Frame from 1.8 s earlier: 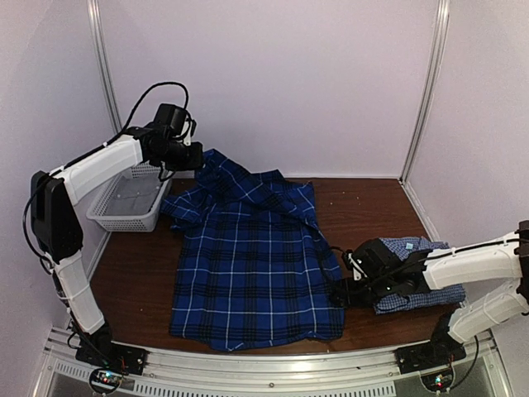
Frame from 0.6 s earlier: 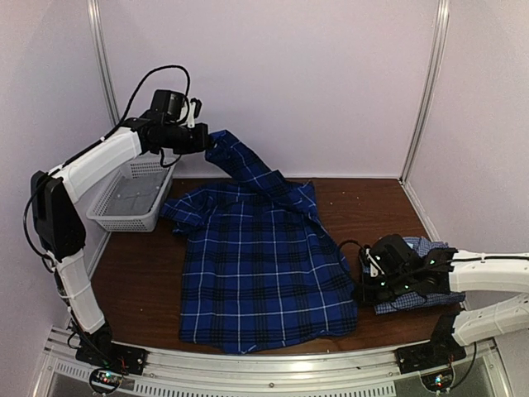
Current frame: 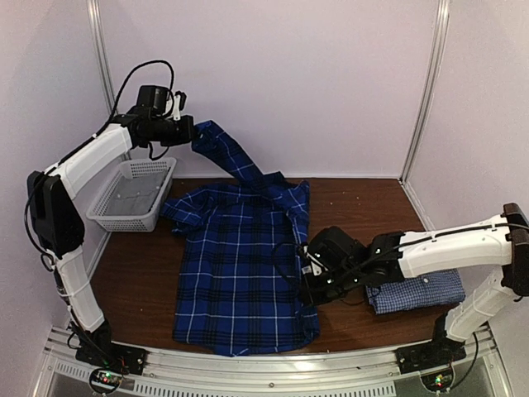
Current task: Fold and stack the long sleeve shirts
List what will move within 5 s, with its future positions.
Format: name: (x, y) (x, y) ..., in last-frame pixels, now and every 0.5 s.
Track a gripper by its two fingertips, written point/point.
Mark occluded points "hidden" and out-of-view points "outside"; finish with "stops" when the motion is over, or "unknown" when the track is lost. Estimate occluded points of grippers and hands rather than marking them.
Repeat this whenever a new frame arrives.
dark blue plaid shirt: (244, 256) (242, 256) (241, 259) (240, 262) (240, 260) (240, 262) (241, 265) stops
robot's left gripper: (198, 134)/(198, 134) (192, 134)/(193, 134) (190, 152)/(190, 152) (181, 166)/(181, 166) (167, 152)/(167, 152) (164, 152)/(164, 152) (198, 168)/(198, 168) (241, 203)/(242, 203) (279, 245)/(280, 245) (283, 274)/(284, 274) (284, 273)/(284, 273)
robot's right gripper: (299, 298)/(299, 298) (279, 302)/(279, 302) (266, 304)/(276, 303) (301, 238)/(317, 241) (301, 240)/(312, 242) (298, 236)/(308, 238) (291, 218)/(299, 220) (297, 207)/(308, 211) (295, 198)/(302, 203) (296, 198)/(296, 198) (294, 193)/(296, 194)

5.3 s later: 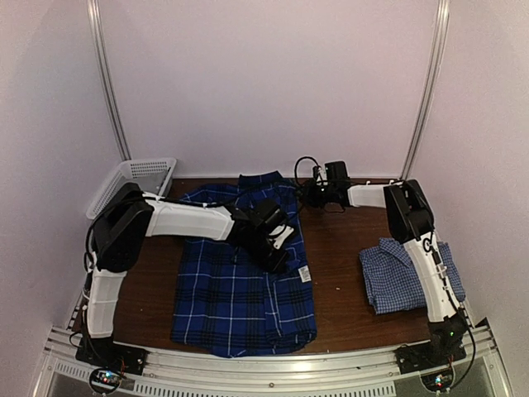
robot's left gripper: (282, 270)/(283, 271) (281, 257)/(282, 258) (286, 265)/(286, 266) (275, 272)/(287, 283) (233, 250)/(249, 248) (226, 241)/(242, 237) (223, 243)/(239, 239) (221, 243)/(237, 239) (222, 242)/(237, 239) (227, 246)/(242, 242) (229, 247)/(243, 243)
robot's right gripper: (295, 192)/(301, 197) (304, 177)/(315, 184) (314, 192)/(326, 199) (314, 223)/(330, 226) (280, 272)/(297, 266) (258, 285)/(275, 278) (263, 287)/(271, 284) (265, 278)/(266, 278) (269, 257)/(269, 257) (314, 273)/(327, 277) (309, 268)/(328, 266)

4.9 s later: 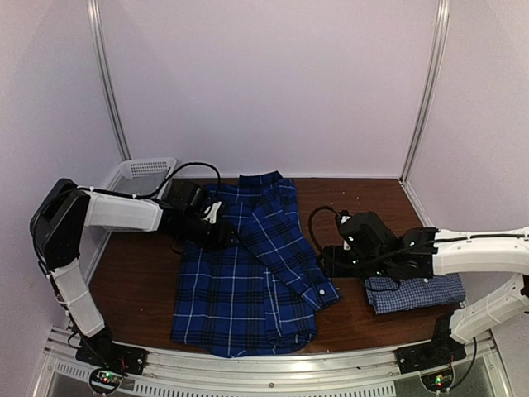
robot's left gripper: (228, 247)/(243, 243) (235, 247)/(248, 242) (240, 247)/(252, 242) (246, 243)/(250, 242) (248, 237)/(249, 236) (242, 235)/(242, 234) (236, 237)/(240, 235) (224, 219)/(235, 216) (244, 228)/(254, 226) (236, 227)/(247, 225) (222, 235)/(233, 234)
robot's right gripper: (317, 262)/(335, 262) (299, 303)/(317, 294) (305, 308)/(319, 300) (306, 298)/(312, 294) (292, 290)/(292, 290) (275, 305)/(275, 305) (264, 309)/(275, 302) (289, 244)/(303, 245) (304, 216)/(316, 221) (294, 207)/(304, 211) (292, 208)/(297, 209)

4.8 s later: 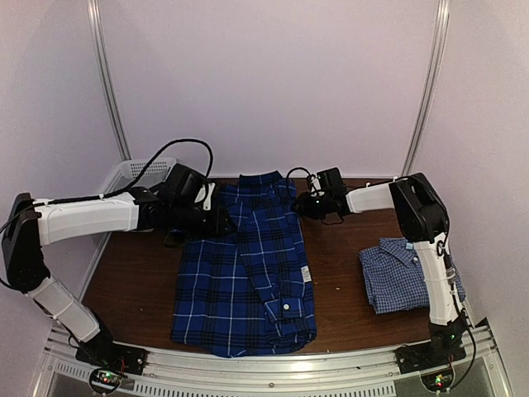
dark blue plaid shirt: (241, 268) (244, 266) (273, 251) (276, 250) (274, 260) (265, 270) stops
robot's left gripper: (225, 231)/(236, 229) (218, 249)/(230, 248) (231, 268)/(242, 268) (224, 281)/(235, 283) (226, 304)/(238, 307) (208, 301)/(224, 304) (195, 222)/(211, 221) (204, 205)/(218, 204) (207, 218)/(223, 218) (210, 217)/(215, 217) (210, 211)/(220, 211)
robot's right gripper: (293, 207)/(300, 210) (298, 209)/(298, 209) (330, 204)/(331, 205) (328, 188)/(339, 192) (296, 232)/(308, 233) (293, 256)/(306, 256) (293, 220)/(308, 222) (302, 218)/(318, 219) (304, 221)/(321, 223) stops

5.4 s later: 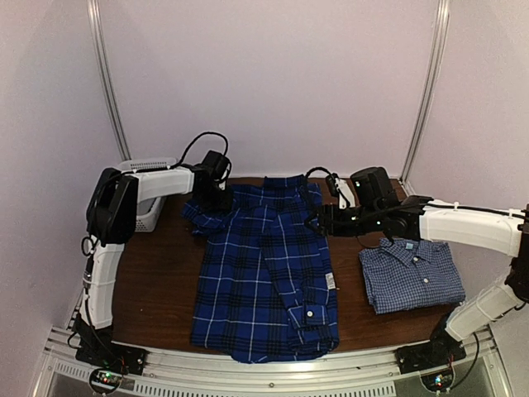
robot's left gripper: (219, 207)/(231, 207) (224, 207)/(224, 207) (225, 178)/(225, 178) (249, 195)/(249, 195) (251, 196)/(251, 196) (249, 198)/(250, 198) (219, 183)/(233, 182) (183, 261)/(196, 259) (185, 325)/(198, 324) (187, 333)/(197, 332) (192, 330)/(192, 330)
robot's right gripper: (305, 224)/(321, 225) (307, 231)/(324, 232) (309, 229)/(326, 230) (298, 224)/(316, 225) (251, 220)/(268, 219) (245, 220)/(247, 219) (262, 189)/(262, 189) (273, 163)/(273, 163) (273, 155)/(274, 155) (274, 155)/(274, 155) (277, 146)/(278, 146)

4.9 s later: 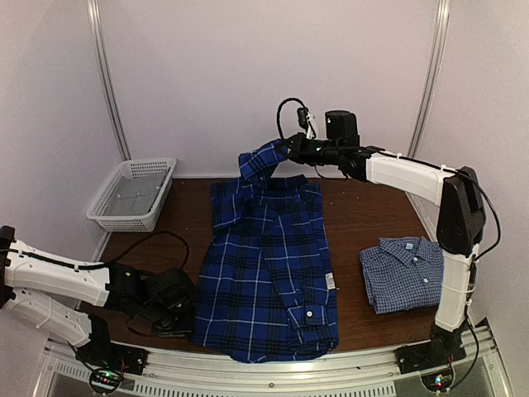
dark blue plaid shirt: (268, 264) (275, 261) (284, 261) (288, 262) (289, 263) (288, 266) (288, 267) (288, 266) stops
robot's left gripper: (193, 330)/(193, 330) (212, 315)/(212, 315) (250, 320)/(250, 320) (264, 331)/(264, 331) (266, 333)/(267, 333) (262, 328)/(274, 335) (250, 264)/(260, 265) (254, 222)/(261, 221) (259, 230)/(264, 229) (257, 223)/(261, 223) (265, 238)/(267, 237)
robot's right gripper: (277, 147)/(277, 147) (291, 136)/(291, 136) (323, 130)/(323, 130) (331, 136)/(331, 136) (339, 139)/(340, 139) (337, 149)/(337, 149) (323, 167)/(324, 167) (325, 159)/(325, 159) (328, 162)/(329, 163) (325, 141)/(326, 142) (323, 131)/(323, 131)

